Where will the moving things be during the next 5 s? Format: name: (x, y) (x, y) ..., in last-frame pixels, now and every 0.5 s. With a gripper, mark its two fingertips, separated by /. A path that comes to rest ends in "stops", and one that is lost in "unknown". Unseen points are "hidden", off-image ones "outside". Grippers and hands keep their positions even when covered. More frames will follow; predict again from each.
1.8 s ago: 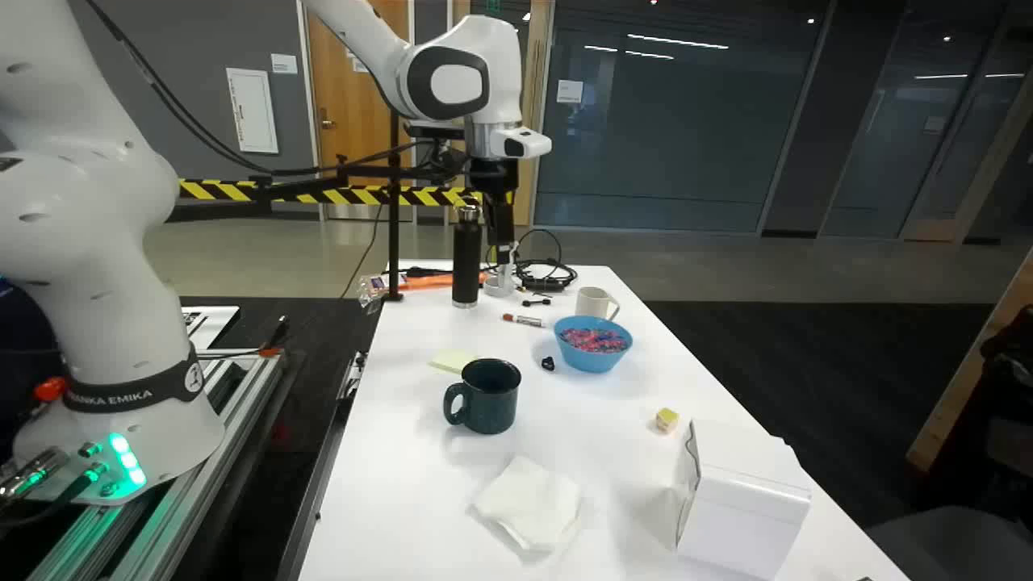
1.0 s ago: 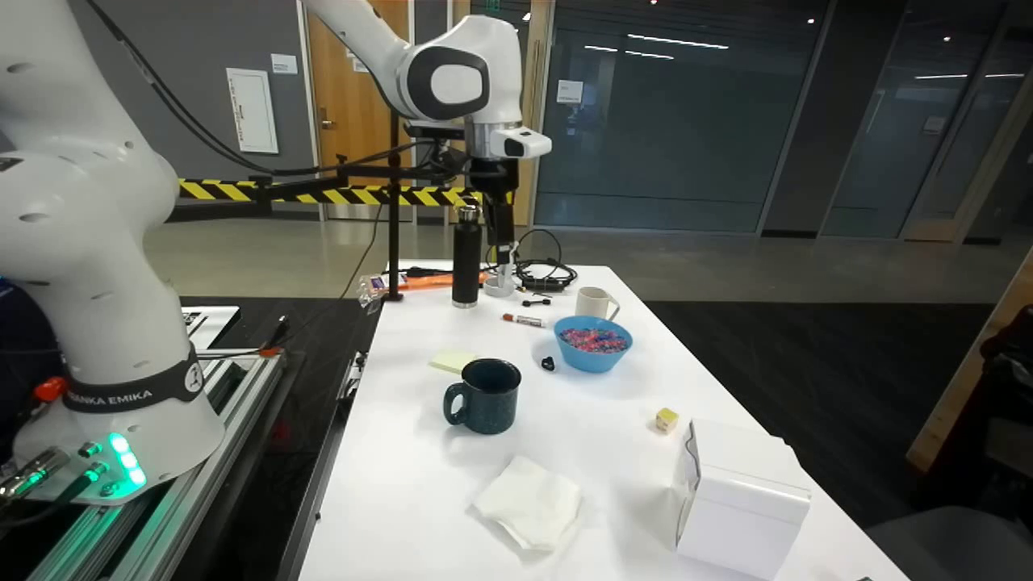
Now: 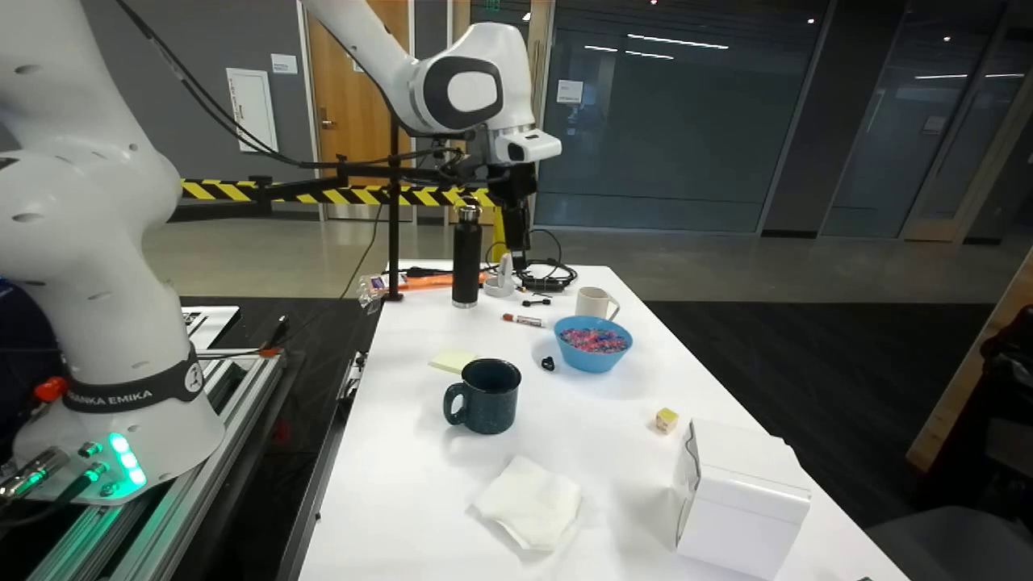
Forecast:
gripper: (523, 269)/(527, 251) (550, 287)/(560, 269) (555, 312)/(576, 294) (557, 323)/(586, 307) (546, 324)/(576, 310) (534, 336)/(572, 327) (534, 347)/(567, 340) (540, 362)/(575, 355) (554, 378)/(593, 369) (573, 400)/(624, 392) (595, 425)/(652, 417)

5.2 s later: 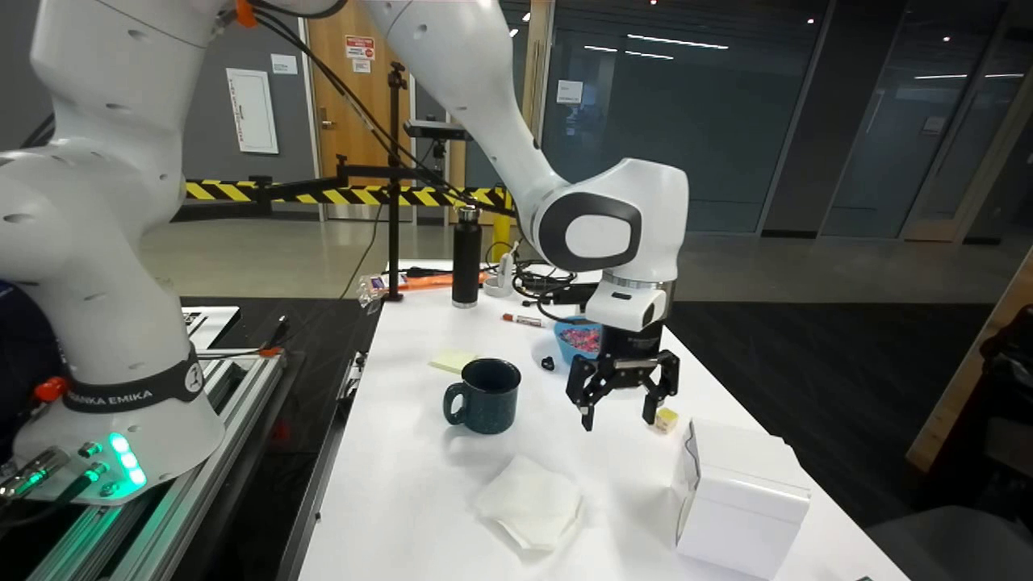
gripper: (590, 428)/(647, 422) (571, 427)/(627, 425) (571, 433)/(626, 431) (571, 429)/(623, 426) (560, 436)/(604, 425) (548, 472)/(577, 447) (542, 498)/(556, 461) (540, 505)/(551, 466) (538, 516)/(550, 476) (537, 516)/(549, 475) (539, 513)/(547, 485)

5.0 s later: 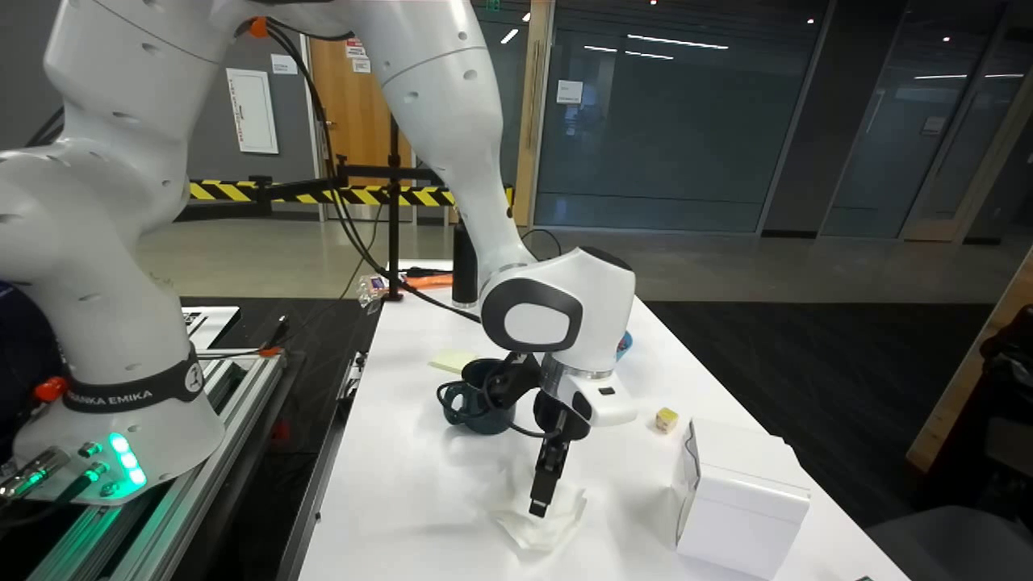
white paper napkin: (528, 504) (528, 504) (528, 504) (528, 504) (529, 508) (529, 519) (533, 526) (538, 524) (543, 519) (547, 513) (549, 512)
gripper: (539, 513)/(547, 485) (543, 510)/(555, 471) (545, 509)/(556, 468) (537, 522)/(550, 480) (537, 530)/(550, 486) (543, 522)/(550, 497) (552, 509)/(552, 508) (559, 502)/(565, 481) (558, 493)/(570, 450) (551, 507)/(567, 462) (533, 548)/(556, 498)

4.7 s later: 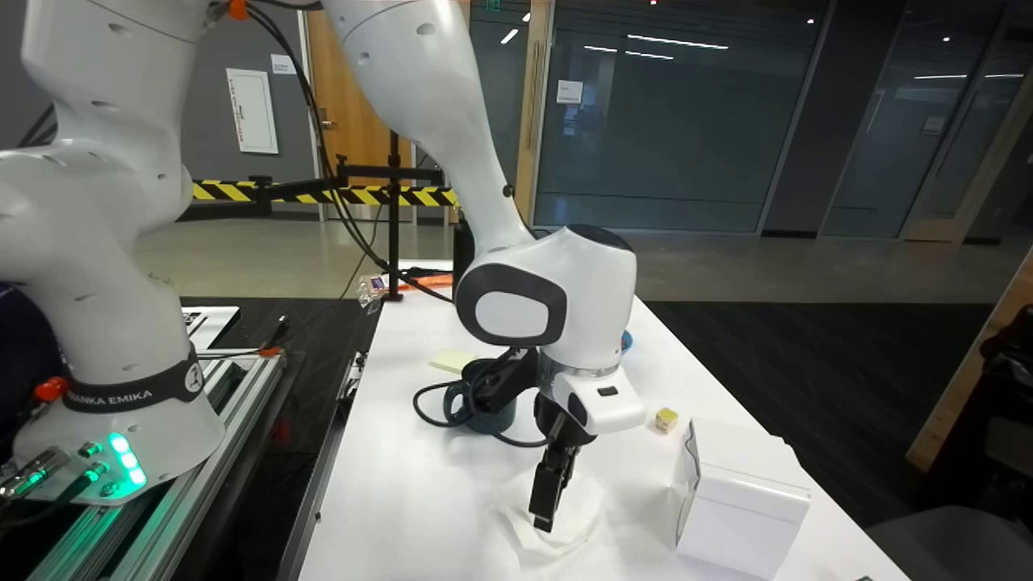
white paper napkin: (549, 512) (549, 512) (549, 513) (552, 514) (556, 515) (561, 517) (573, 521) (589, 531) (576, 505) (554, 502) (538, 517)
gripper: (545, 526)/(564, 478) (528, 545)/(550, 497) (522, 537)/(544, 491) (521, 546)/(544, 499) (536, 537)/(548, 512) (547, 525)/(548, 524) (561, 528)/(562, 527) (577, 542)/(577, 541) (565, 513)/(565, 512) (537, 499)/(537, 498) (527, 518)/(528, 517)

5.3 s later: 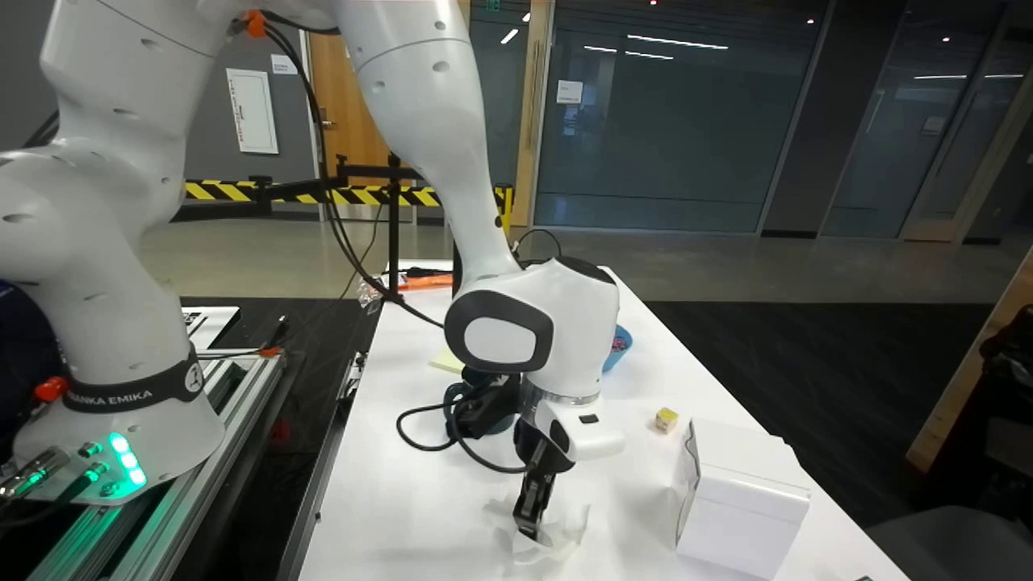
white paper napkin: (539, 539) (532, 518) (537, 516) (543, 516) (549, 518) (551, 531) (554, 544) (542, 518) (533, 486) (532, 473) (541, 495)
gripper: (528, 538)/(528, 537) (520, 527)/(521, 527) (523, 500)/(523, 499) (525, 486)/(525, 485) (539, 526)/(539, 525) (541, 554)/(541, 553) (538, 551)/(538, 550) (529, 528)/(530, 527) (522, 497)/(522, 496) (521, 477)/(521, 476) (530, 504)/(530, 503)

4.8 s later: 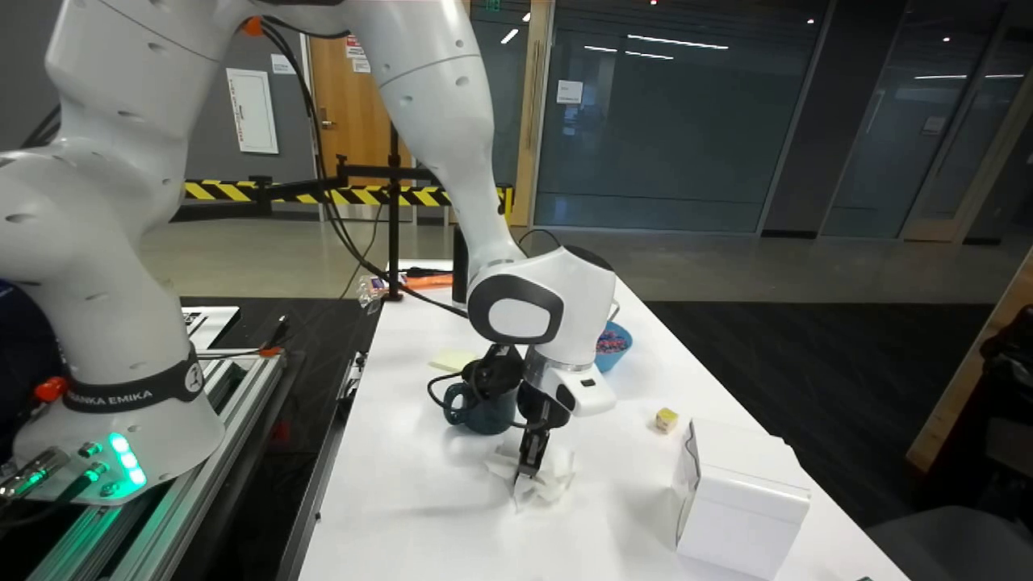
white paper napkin: (533, 476) (554, 523) (561, 534) (558, 505) (552, 478) (546, 463) (554, 495) (562, 521) (561, 504) (555, 473) (554, 474)
gripper: (523, 484)/(523, 483) (545, 542)/(546, 541) (546, 547)/(546, 546) (545, 515)/(545, 515) (541, 488)/(541, 488) (537, 472)/(537, 472) (541, 502)/(542, 501) (550, 542)/(551, 541) (551, 511)/(551, 510) (545, 482)/(545, 481) (545, 483)/(545, 482)

